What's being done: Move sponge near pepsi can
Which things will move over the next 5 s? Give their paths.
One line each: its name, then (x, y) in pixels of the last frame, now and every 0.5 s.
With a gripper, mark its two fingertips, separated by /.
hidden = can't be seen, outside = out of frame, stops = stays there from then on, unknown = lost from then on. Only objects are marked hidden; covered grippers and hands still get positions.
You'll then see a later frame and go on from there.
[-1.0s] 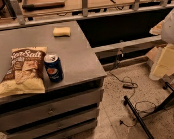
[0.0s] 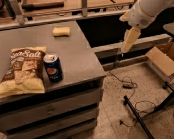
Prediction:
yellow sponge: (61, 32) (61, 32) (61, 32) (61, 32) (61, 32) (61, 32) (61, 32) (61, 32) (60, 32) (56, 33) (56, 31)
robot gripper: (123, 51)/(120, 19) (97, 48)/(95, 23) (92, 45)/(91, 21) (84, 40)/(86, 17) (78, 32)/(84, 10) (71, 34)/(80, 14) (66, 37)/(76, 19) (62, 40)/(71, 24) (60, 42)/(67, 27) (60, 39)/(63, 32) (63, 34)/(64, 31)

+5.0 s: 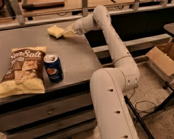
yellow sponge: (56, 31) (57, 30) (61, 30) (66, 32) (67, 34) (66, 44) (64, 55) (64, 60) (64, 62) (64, 66) (64, 66)
robot gripper: (63, 34)/(64, 31) (64, 34)/(65, 30) (69, 33)/(69, 28) (75, 34)/(75, 29) (76, 36)/(76, 31) (77, 45)/(76, 40) (77, 55)/(75, 50) (75, 61)/(74, 55) (75, 62)/(73, 57) (80, 69)/(72, 50) (87, 70)/(74, 40)

